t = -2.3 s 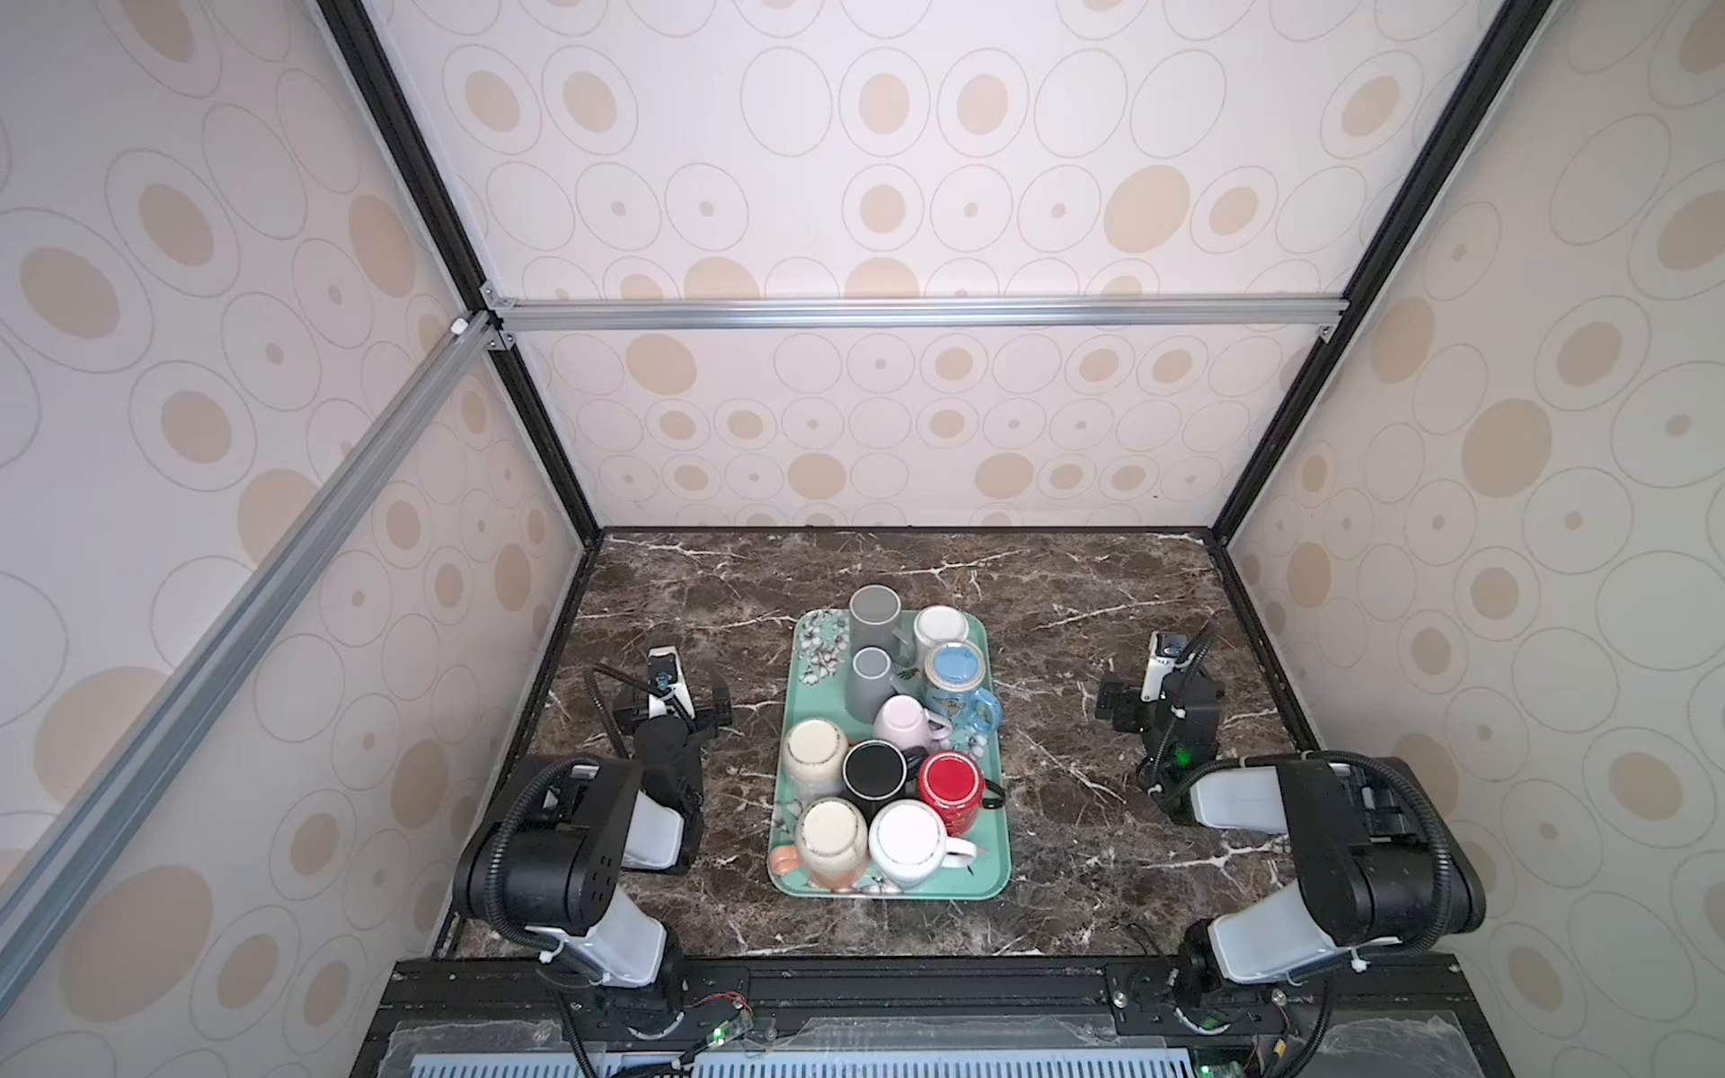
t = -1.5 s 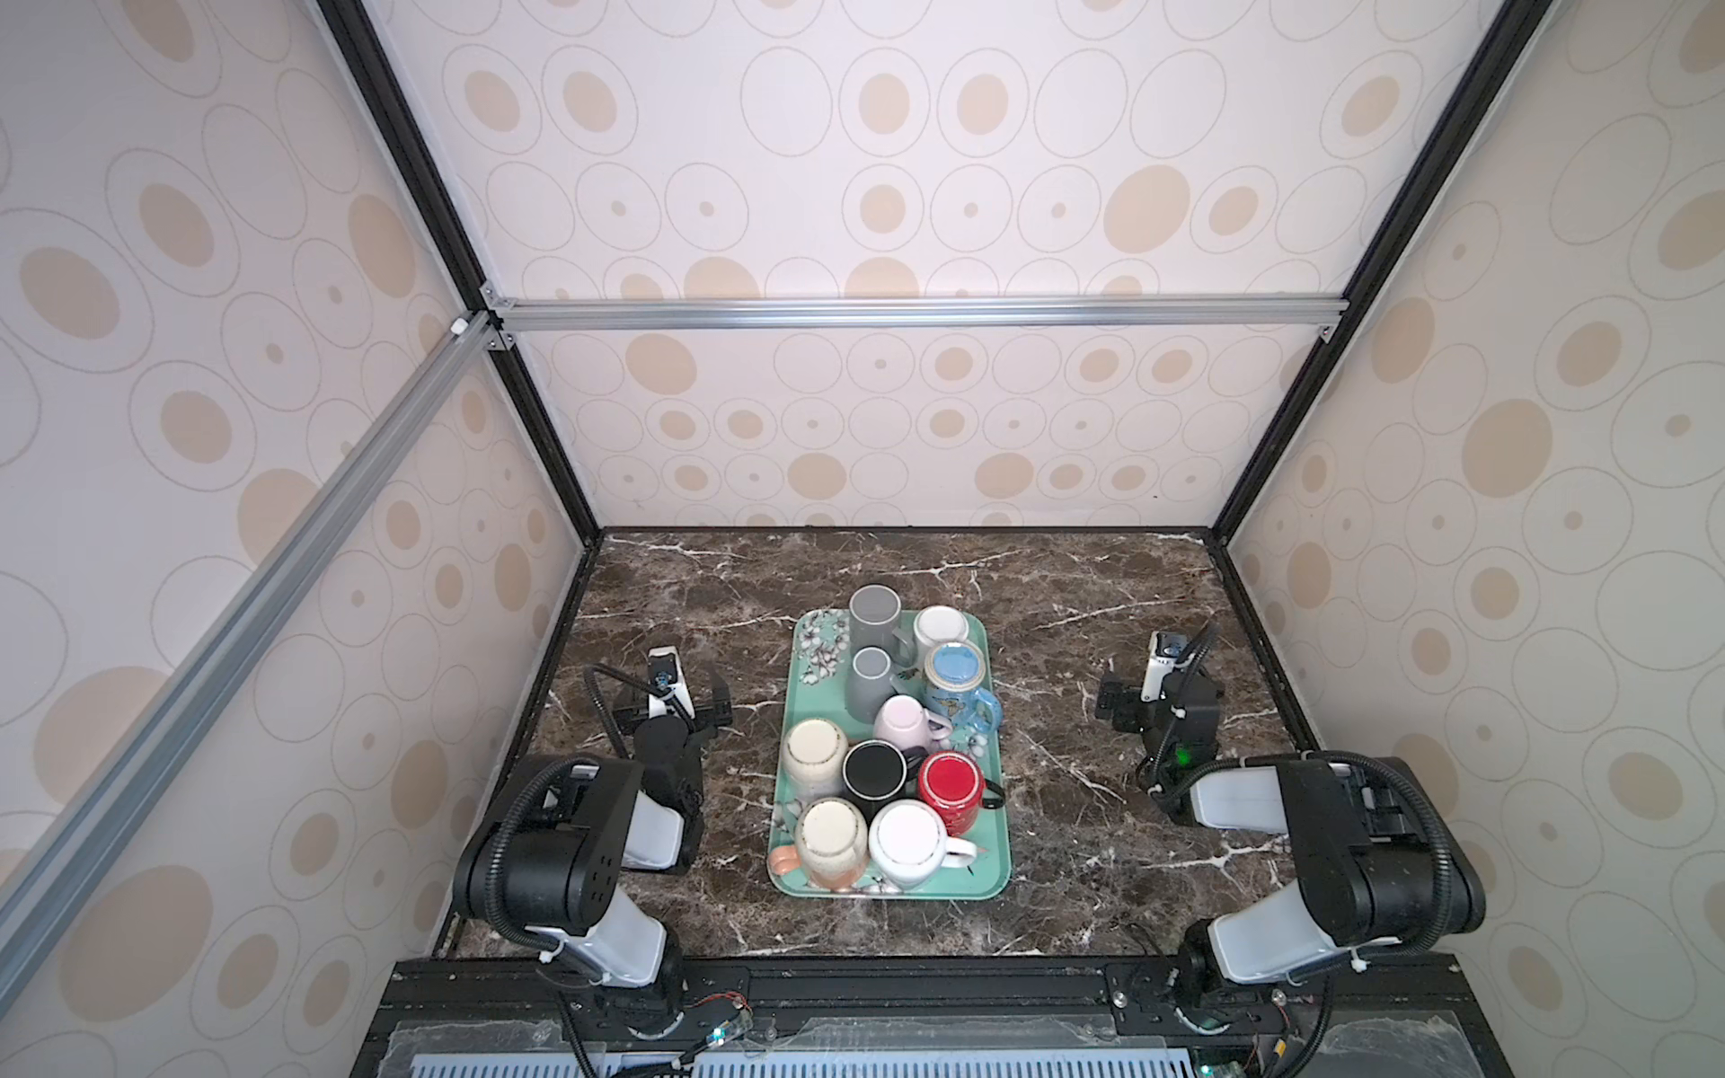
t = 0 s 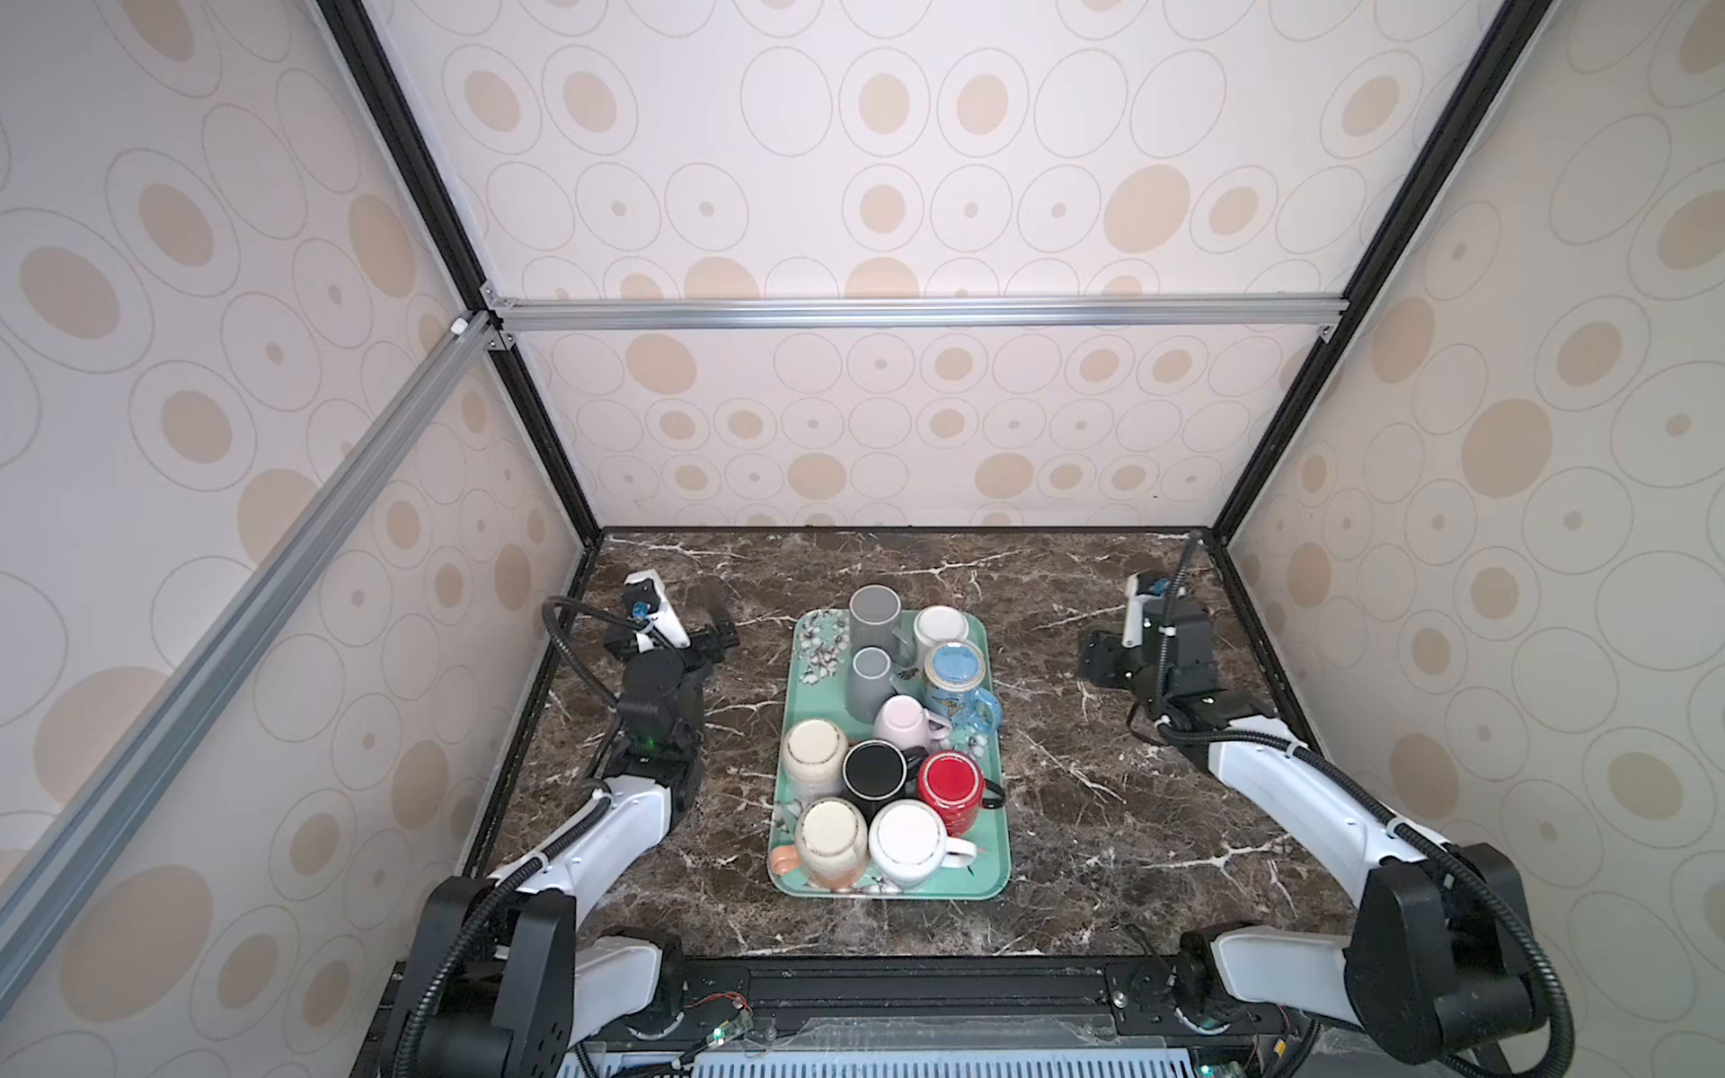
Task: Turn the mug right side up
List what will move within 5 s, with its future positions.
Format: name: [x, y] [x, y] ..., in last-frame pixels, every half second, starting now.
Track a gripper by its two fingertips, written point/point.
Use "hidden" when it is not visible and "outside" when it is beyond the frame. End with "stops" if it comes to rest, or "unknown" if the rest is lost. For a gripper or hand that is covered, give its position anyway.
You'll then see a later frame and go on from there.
blue patterned mug with yellow inside: [957, 685] [957, 685] [956, 683] [952, 679] [954, 682] [962, 661] [964, 635] [930, 605] [898, 585] [881, 571] [871, 569]
robot's left gripper: [652, 596]/[722, 578] [839, 630]/[904, 642] [861, 662]/[922, 681] [859, 674]/[919, 692] [865, 683]/[923, 698] [870, 686]/[927, 700] [828, 624]/[890, 629] [815, 603]/[862, 608] [849, 608]/[866, 611] [861, 597]/[865, 600] [858, 595]/[859, 597]
robot's right gripper: [1073, 640]/[1120, 644] [972, 701]/[1007, 689] [966, 710]/[995, 696] [965, 708]/[980, 699] [974, 706]/[983, 700] [982, 697]/[991, 692] [977, 667]/[987, 664] [946, 620]/[954, 620] [912, 612]/[917, 614] [899, 604]/[903, 607] [891, 603]/[895, 606]

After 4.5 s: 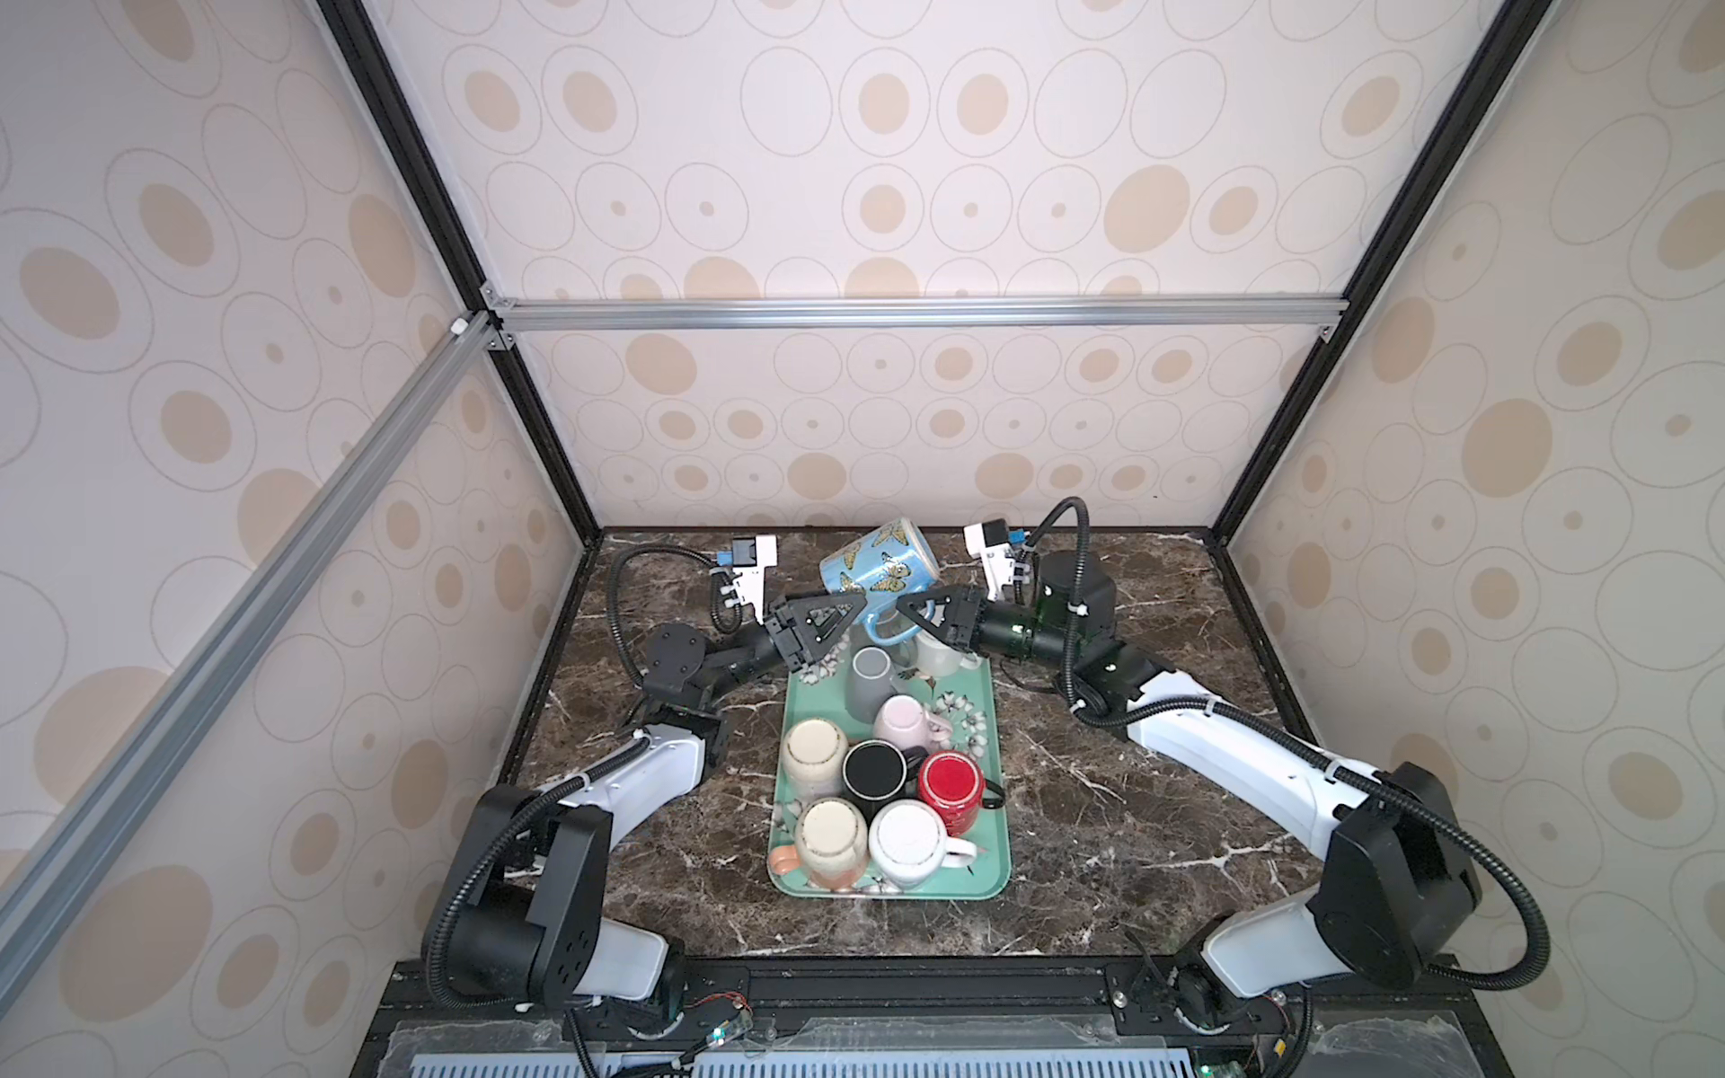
blue patterned mug with yellow inside: [881, 571] [871, 569] [866, 581] [850, 585] [788, 565] [760, 577] stops
robot's left gripper: [861, 597]/[865, 600] [858, 595]/[859, 597] [859, 596]/[859, 597] [841, 590]/[843, 589] [790, 553]/[793, 553] [768, 582]/[771, 582] [777, 587]/[780, 587] [772, 582]/[784, 584] [767, 574]/[791, 578] [761, 538]/[790, 544] [796, 613]/[825, 619]
robot's right gripper: [899, 604]/[903, 607] [891, 603]/[895, 606] [886, 606]/[893, 612] [914, 609]/[936, 609] [955, 638]/[987, 631] [965, 651]/[999, 641] [956, 658]/[989, 650] [957, 653]/[991, 646] [963, 653]/[998, 646] [970, 679]/[1005, 667] [974, 655]/[1005, 642]

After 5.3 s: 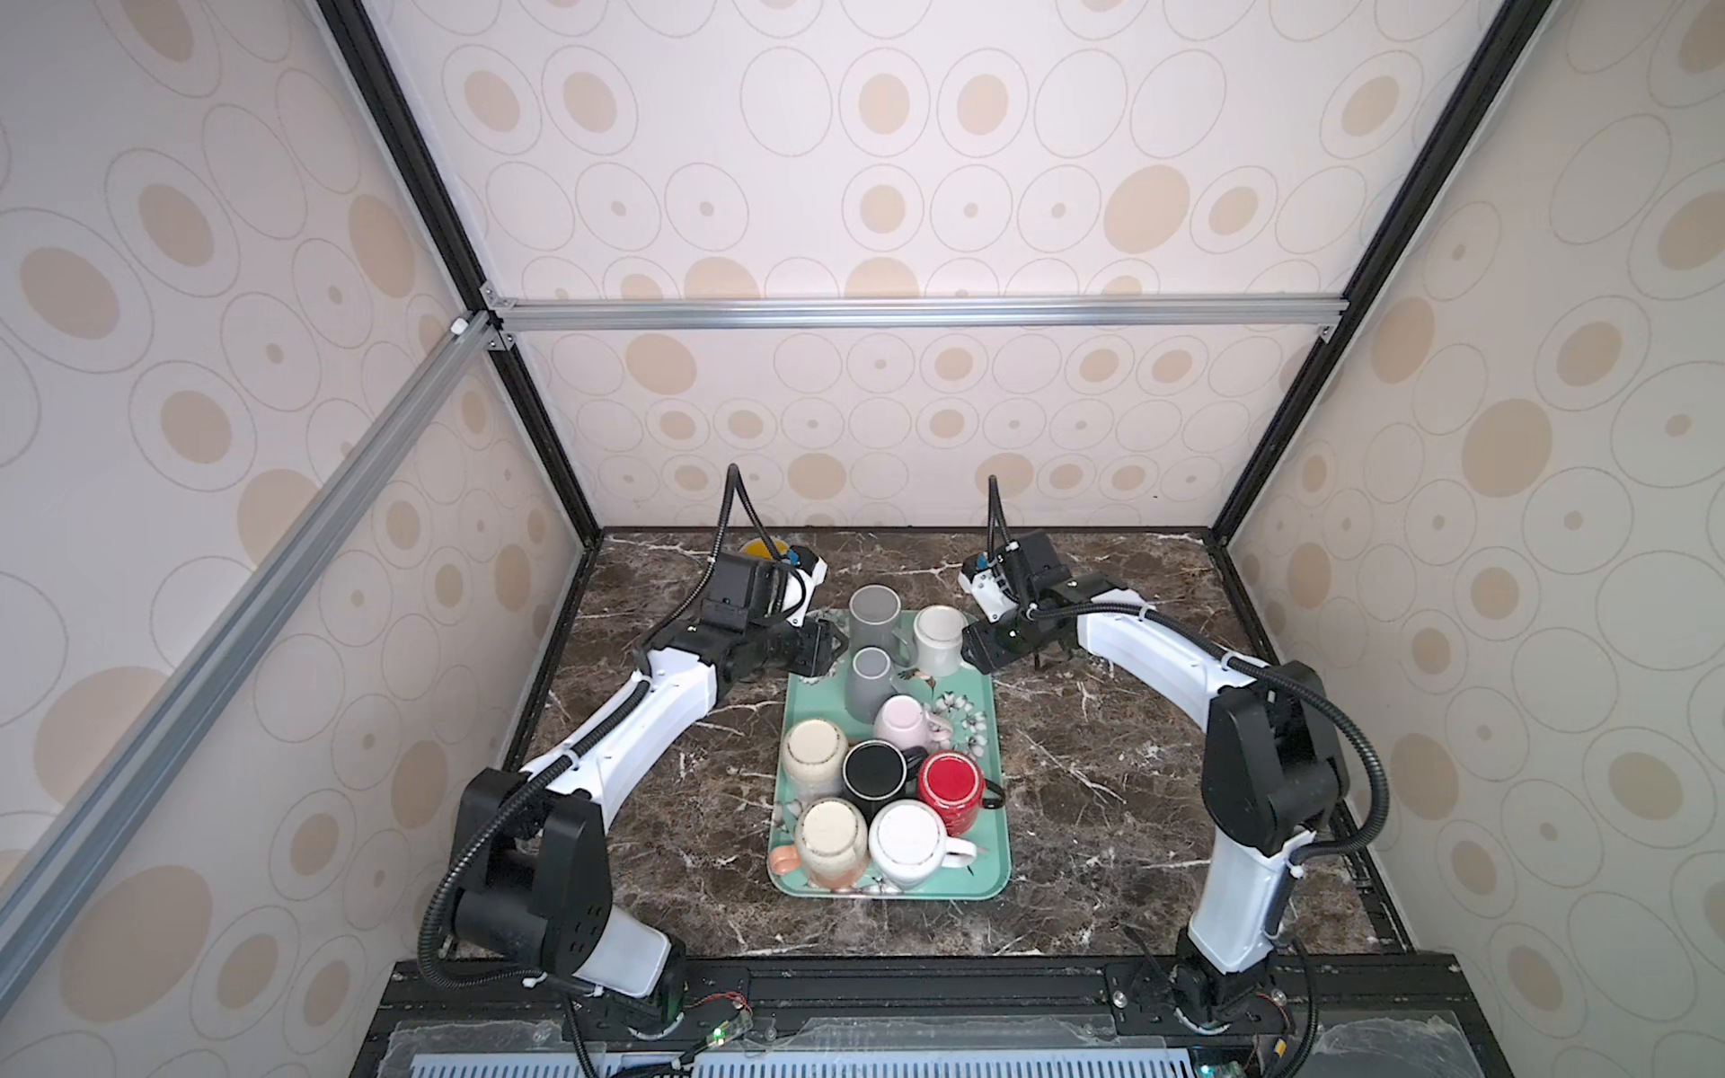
white mug with red inside: [941, 641] [941, 641] [941, 641] [949, 639] [957, 647] [946, 614] [916, 590] [901, 590] [878, 595] [868, 604] [840, 590]
robot's left gripper: [825, 640]/[853, 645] [855, 650]/[879, 652] [862, 644]/[885, 646] [862, 650]/[884, 651] [858, 646]/[881, 648] [837, 633]/[863, 635] [824, 620]/[844, 620] [836, 610]/[848, 616] [855, 611]/[857, 616] [858, 618]/[858, 619] [854, 601]/[854, 601]
robot's right gripper: [963, 656]/[992, 642] [956, 658]/[982, 643] [959, 659]/[973, 650] [967, 668]/[973, 664] [974, 679]/[981, 677] [958, 648]/[965, 646] [930, 632]/[937, 630] [912, 633]/[917, 633] [891, 641]/[895, 641] [884, 646]/[889, 646] [903, 647]/[919, 644]

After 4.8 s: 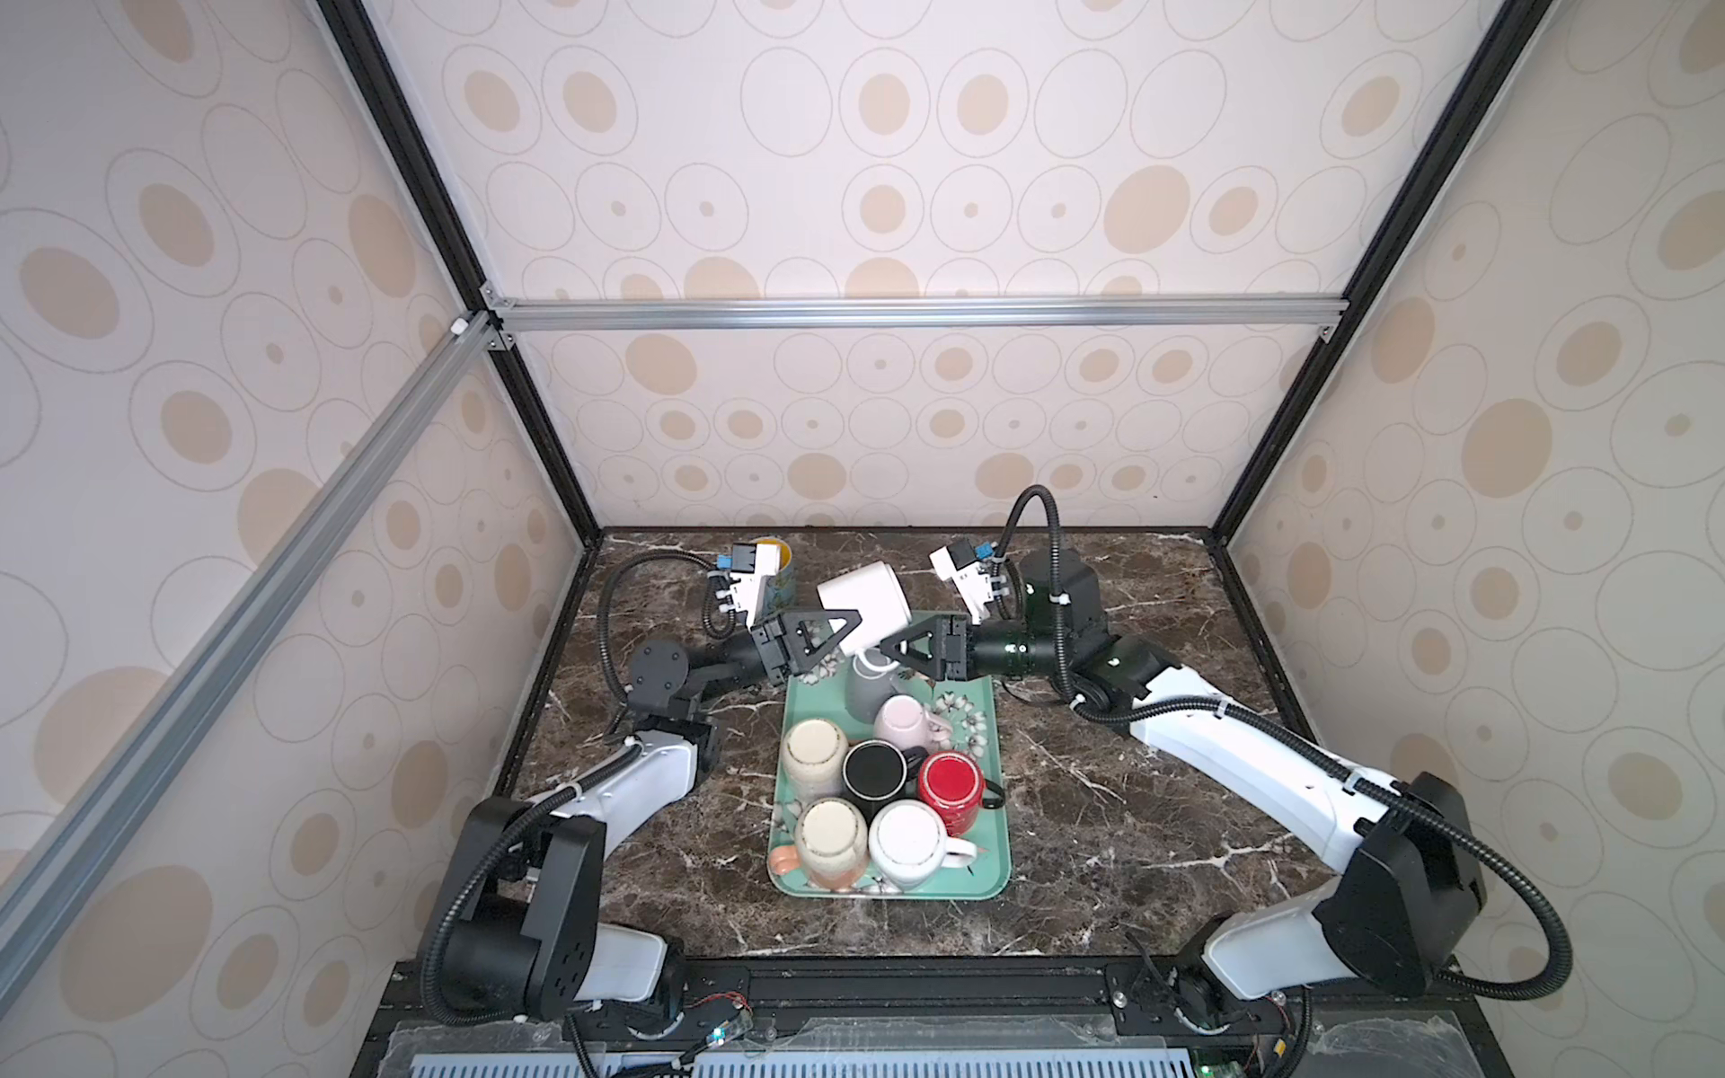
white mug with red inside: [868, 612] [798, 558] [689, 592] [686, 628] [692, 615] [699, 604] [707, 592] stops
robot's left gripper: [859, 618]/[859, 619] [811, 565]/[813, 565] [709, 619]/[712, 620] [711, 660]/[713, 661] [714, 625]/[716, 625] [731, 602]/[733, 602] [726, 589]/[728, 589] [718, 584]/[735, 584] [713, 580]/[735, 581] [695, 582]/[723, 584] [819, 676]/[846, 683]
robot's right gripper: [885, 647]/[898, 646] [938, 654]/[958, 649] [1008, 704]/[1036, 699] [1009, 719]/[1038, 709] [977, 709]/[1006, 701] [953, 692]/[982, 683] [948, 685]/[976, 676] [944, 683]/[972, 674] [945, 687]/[973, 679] [945, 700]/[973, 692] [905, 653]/[931, 644]

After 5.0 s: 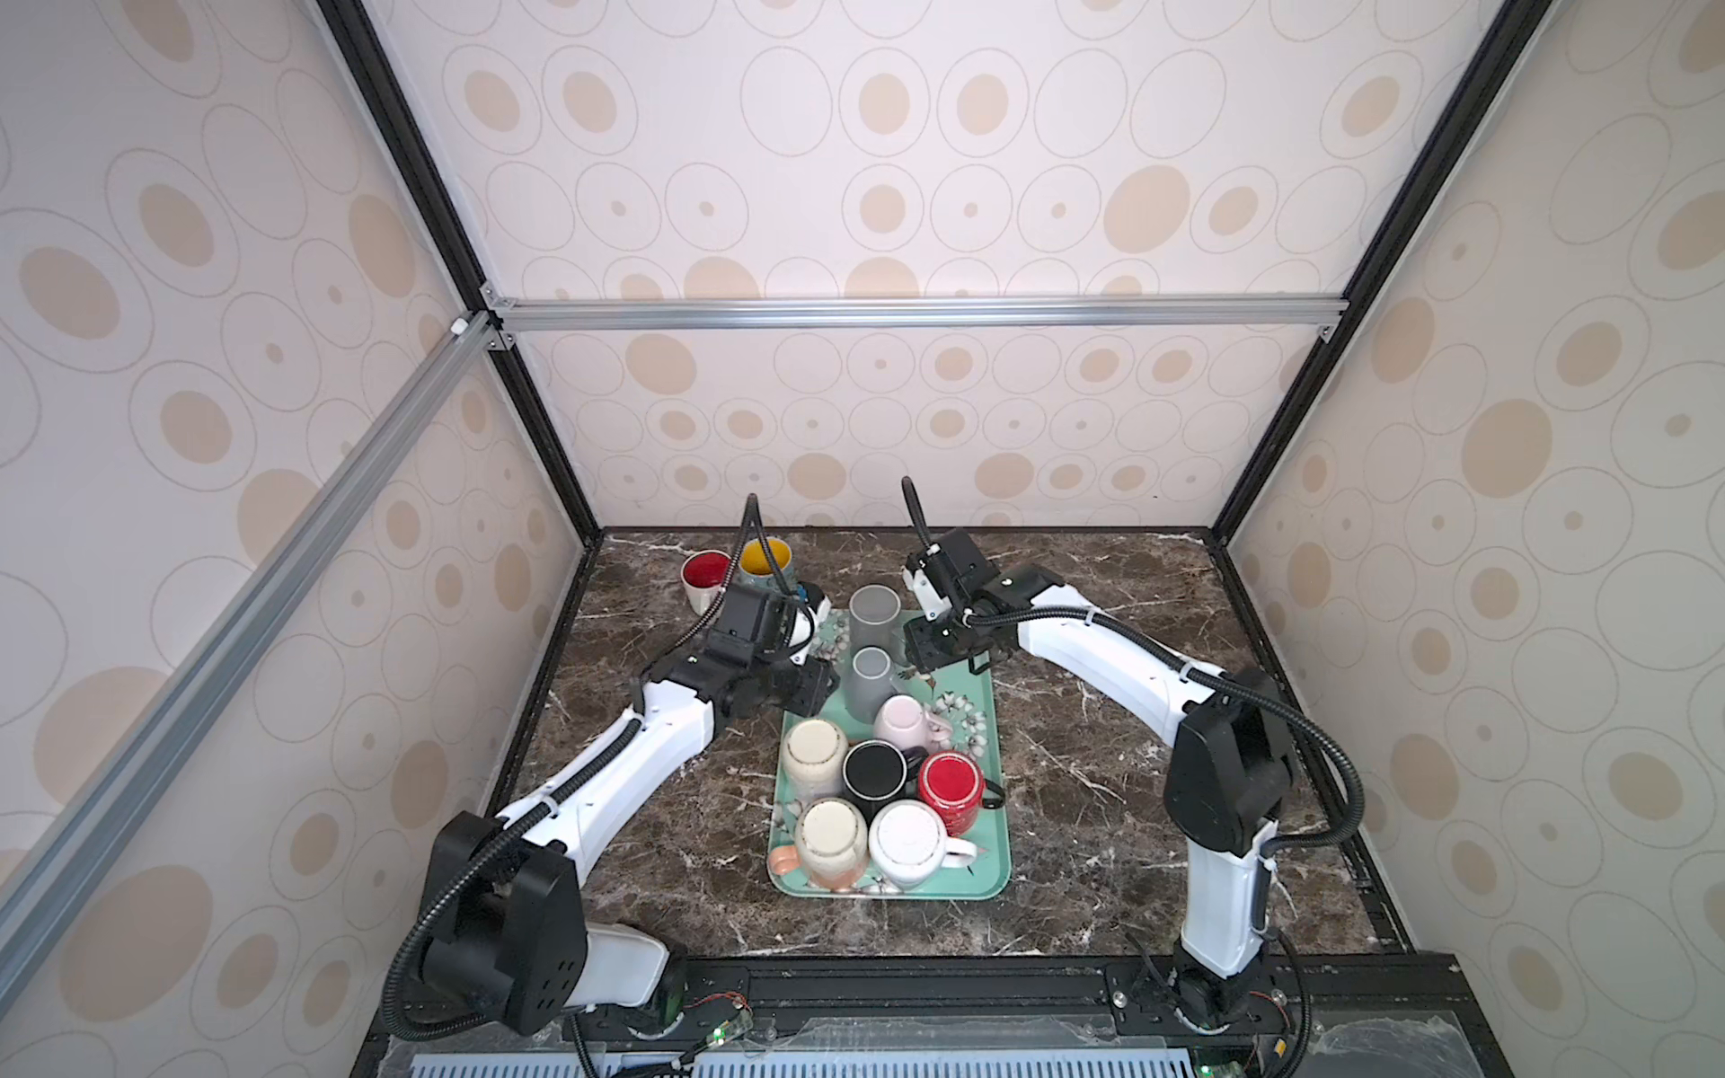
tall grey mug: [879, 625] [879, 625] [879, 625] [889, 625] [927, 643] [930, 644] [928, 646] [932, 645] [931, 613] [913, 591] [883, 580]
robot's left gripper: [812, 675]/[839, 681] [858, 681]/[885, 686] [862, 680]/[890, 686] [864, 682]/[891, 688] [865, 685]/[893, 691] [867, 689]/[897, 695] [867, 689]/[897, 695] [865, 686]/[895, 692] [831, 659]/[875, 666] [798, 622]/[833, 624] [814, 621]/[834, 624]
robot's right gripper: [906, 656]/[933, 647] [893, 645]/[917, 633] [883, 646]/[901, 635] [904, 646]/[910, 642] [951, 668]/[957, 664] [944, 673]/[959, 663] [945, 671]/[951, 667] [950, 673]/[957, 669] [948, 639]/[956, 637] [923, 626]/[930, 625] [889, 618]/[893, 619]

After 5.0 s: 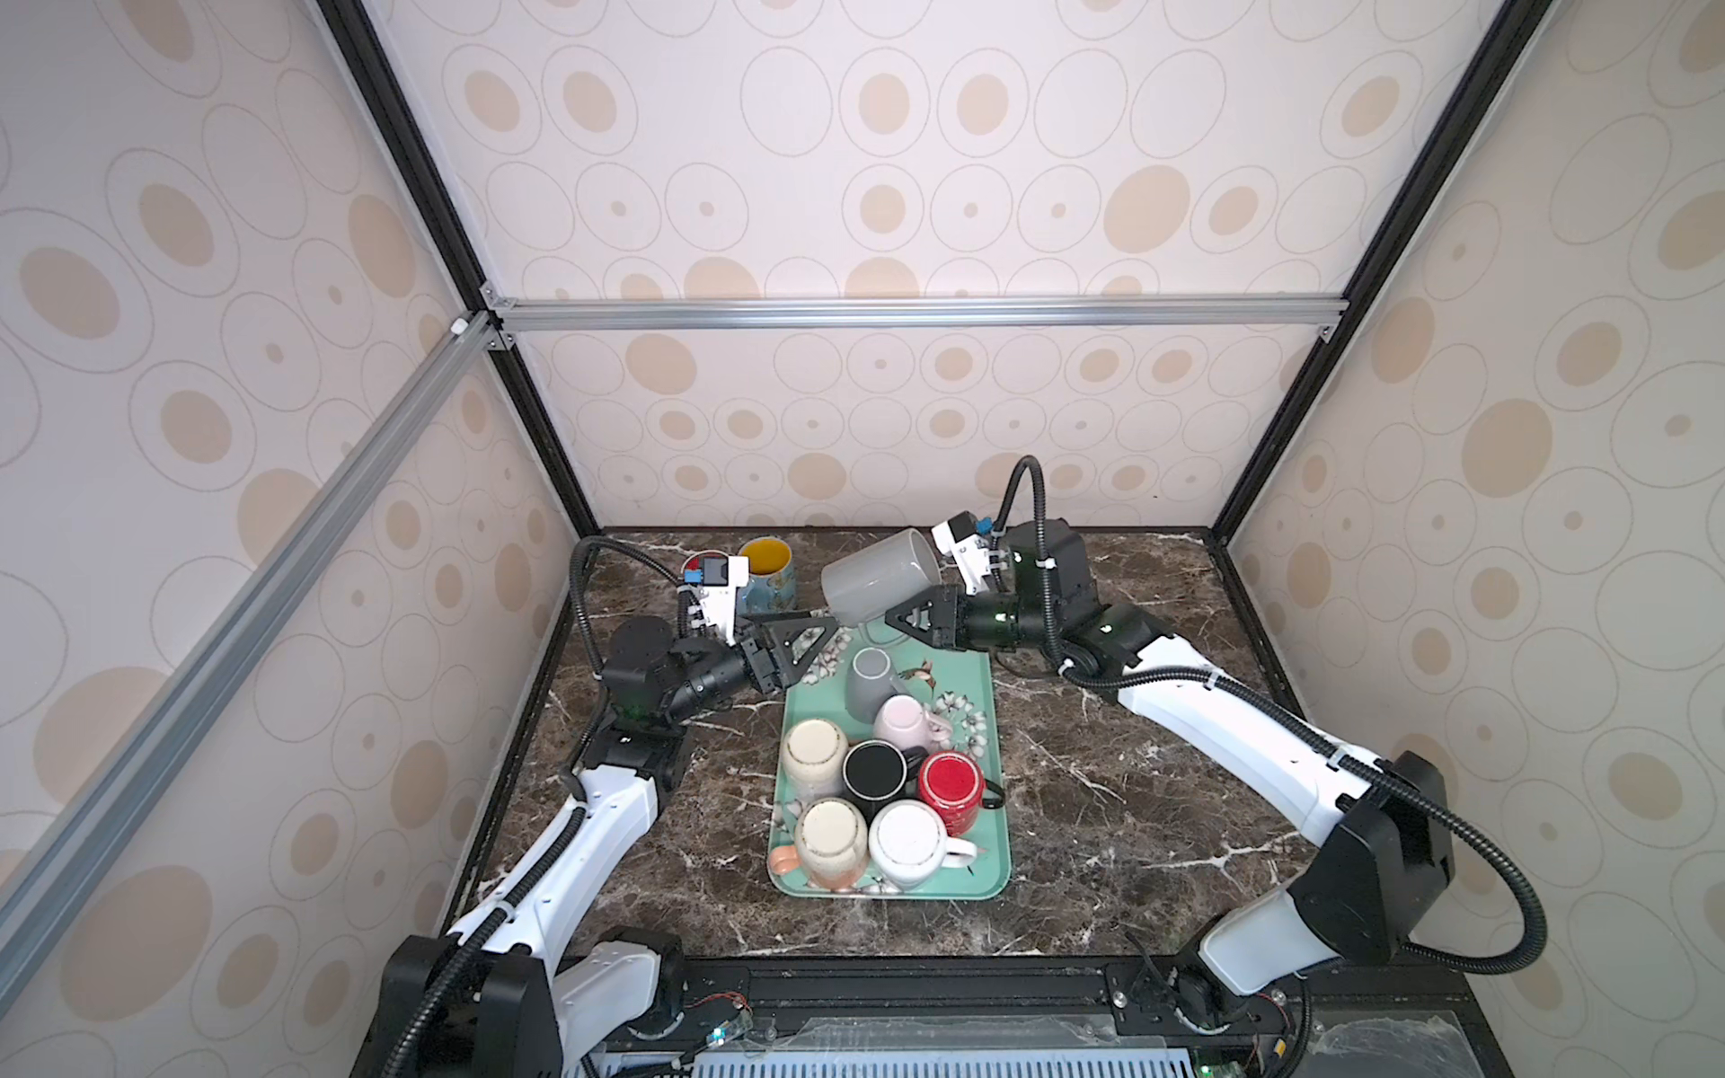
tall grey mug: [881, 579] [860, 582] [841, 593] [844, 598] [841, 582] [833, 577] [854, 577] [849, 571] [841, 569] stops
robot's left gripper: [815, 621]/[834, 624] [831, 614]/[834, 617] [829, 613]/[828, 614] [831, 616]/[831, 616] [837, 590]/[838, 590] [840, 579]/[842, 579] [866, 578]/[868, 578] [868, 564]/[870, 565] [854, 563]/[856, 564] [842, 578]/[844, 579] [836, 581]/[838, 583]
robot's right gripper: [887, 617]/[892, 618] [871, 622]/[874, 623] [856, 635]/[859, 636] [858, 641]/[869, 643] [915, 646]/[936, 644] [936, 662]/[960, 658] [944, 667]/[969, 661] [945, 675]/[970, 670] stops

